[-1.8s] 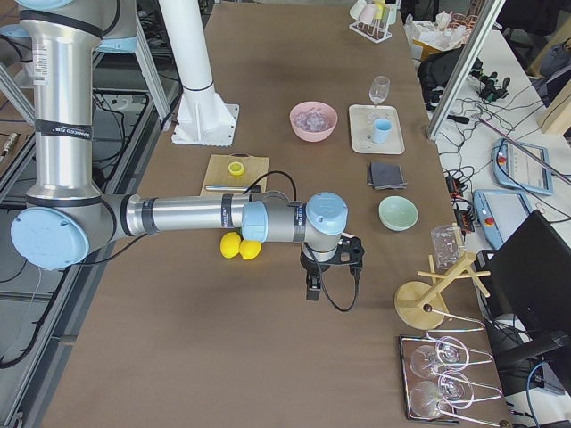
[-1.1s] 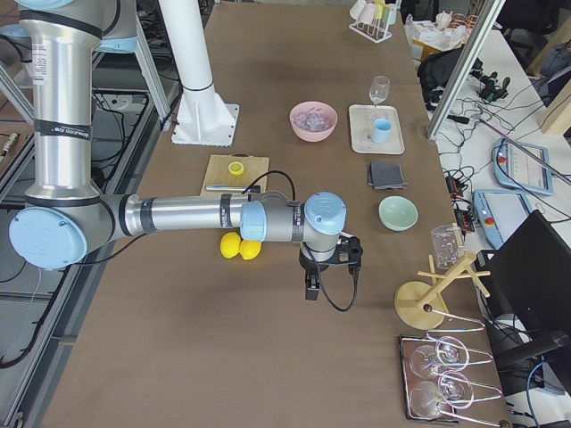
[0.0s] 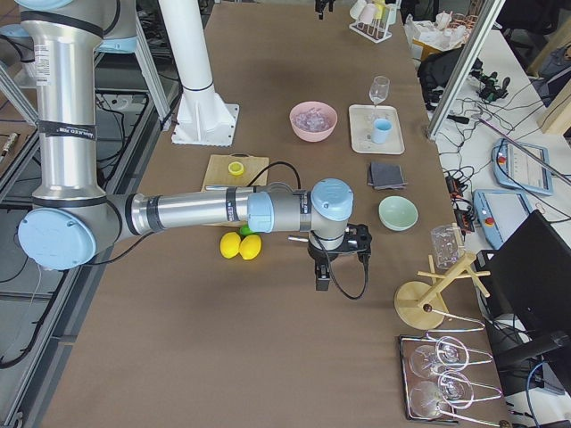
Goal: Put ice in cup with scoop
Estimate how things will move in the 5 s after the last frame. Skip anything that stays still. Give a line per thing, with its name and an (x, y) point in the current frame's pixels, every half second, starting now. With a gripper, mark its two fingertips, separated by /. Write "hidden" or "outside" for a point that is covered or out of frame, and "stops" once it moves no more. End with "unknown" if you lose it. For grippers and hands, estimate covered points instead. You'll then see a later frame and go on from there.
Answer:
metal ice scoop: (328, 242) (328, 242) (328, 242) (328, 242) (328, 242) (328, 242) (328, 242) (328, 242) (328, 242) (328, 237) (327, 223)
robot's left gripper: (324, 14)/(316, 22) (322, 39)/(310, 44) (318, 61)/(303, 65) (313, 82)/(297, 85) (315, 91)/(299, 94) (314, 99)/(297, 101) (312, 104)/(295, 106) (313, 107)/(295, 110) (316, 111)/(298, 115) (321, 111)/(303, 114) (323, 109)/(305, 113)
robot's right gripper: (319, 256)/(319, 286) (324, 248)/(327, 278) (327, 222)/(334, 249) (322, 204)/(327, 229) (310, 217)/(309, 242) (307, 227)/(307, 251) (304, 227)/(304, 248) (299, 230)/(299, 250) (296, 231)/(297, 248) (294, 238)/(295, 247) (295, 234)/(296, 239)

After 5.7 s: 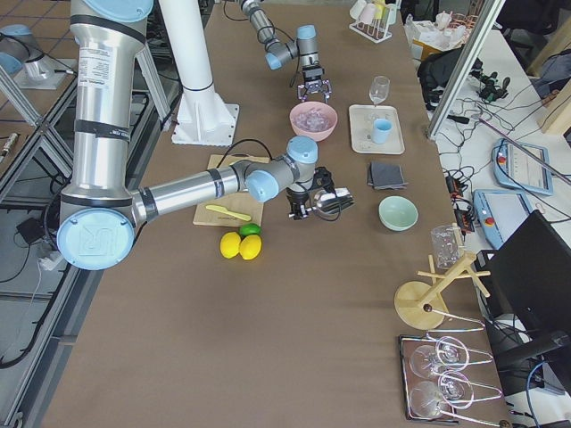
metal ice scoop: (327, 203) (329, 183) (332, 162) (328, 145) (322, 128) (316, 122) stops
robot's right gripper: (294, 213)/(296, 218) (303, 192)/(307, 195) (316, 181)/(322, 182) (322, 159)/(328, 159) (317, 149)/(323, 149) (312, 144)/(318, 144) (311, 141)/(317, 142) (308, 136)/(314, 136) (307, 135)/(313, 135) (309, 129)/(315, 130) (309, 128)/(314, 129)

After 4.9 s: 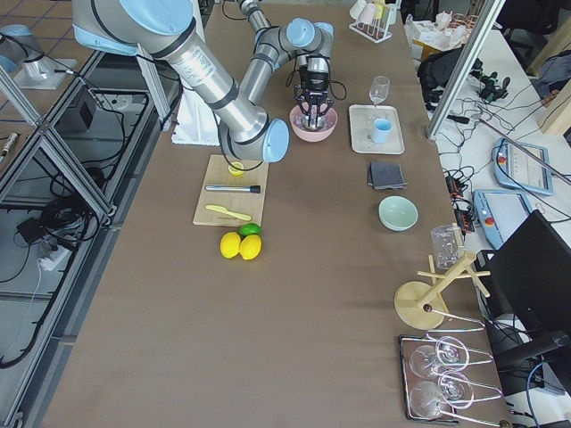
metal ice scoop: (313, 119) (315, 118) (316, 117) (316, 117) (314, 118) (314, 119) (313, 120) (312, 120) (321, 123) (330, 127) (341, 130)
robot's right gripper: (309, 128)/(314, 128) (311, 130)/(316, 130) (314, 130)/(320, 130) (315, 135)/(320, 134) (314, 141)/(319, 140) (310, 143)/(315, 142) (304, 141)/(309, 141) (303, 140)/(308, 140) (308, 141)/(313, 141) (313, 143)/(318, 144) (323, 150)/(328, 152)

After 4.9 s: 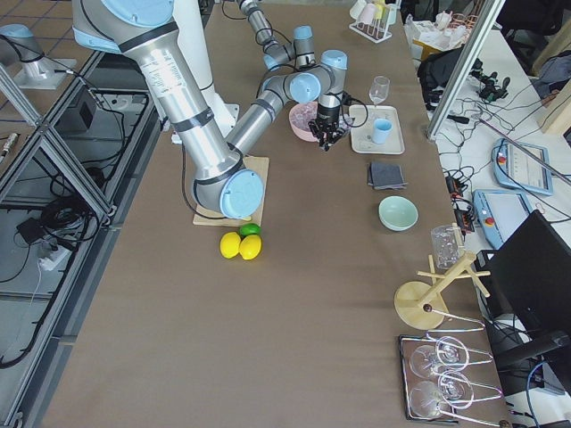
metal ice scoop: (337, 129) (357, 134) (368, 131) (378, 127) (383, 124) (381, 123) (380, 124) (379, 125) (379, 126) (375, 130) (370, 134)
robot's left gripper: (320, 109)/(302, 113) (320, 109)/(302, 113) (322, 104)/(304, 109) (322, 85)/(304, 91) (334, 62)/(319, 69) (334, 44)/(322, 50) (325, 25)/(317, 30) (315, 8)/(313, 13) outside/(313, 4) stops
robot's right gripper: (321, 148)/(326, 150) (333, 152)/(337, 155) (351, 143)/(355, 146) (363, 136)/(368, 138) stops

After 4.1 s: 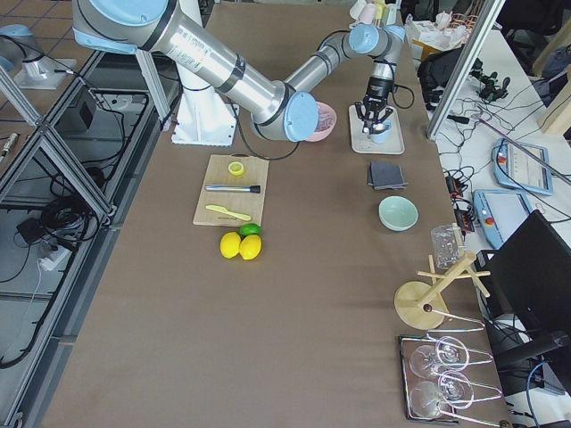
metal ice scoop: (379, 126) (374, 130) (369, 135) (363, 147) (356, 180) (348, 212) (340, 226) (333, 227) (331, 233) stops
robot's right gripper: (363, 134)/(368, 135) (365, 131)/(370, 132) (360, 133)/(365, 134) (339, 156)/(343, 158) (319, 198)/(321, 203) (309, 223)/(309, 228) (302, 218)/(301, 223) (297, 226)/(297, 230) (296, 228)/(295, 233) (295, 228)/(295, 234) (298, 213)/(298, 232)

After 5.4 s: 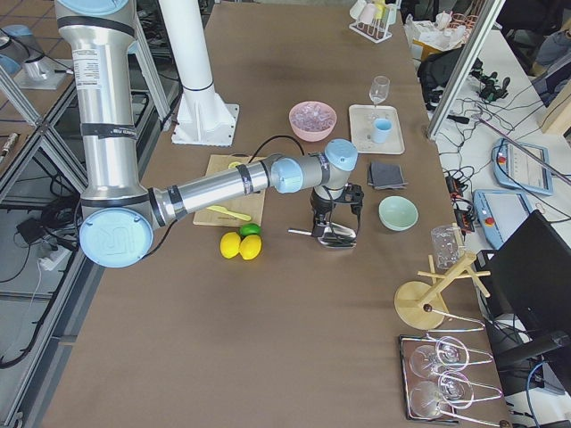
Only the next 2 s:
robot's right gripper: (314, 212)/(314, 236) (325, 236)/(327, 264) (320, 254)/(324, 285) (315, 261)/(319, 292) (316, 260)/(320, 292)

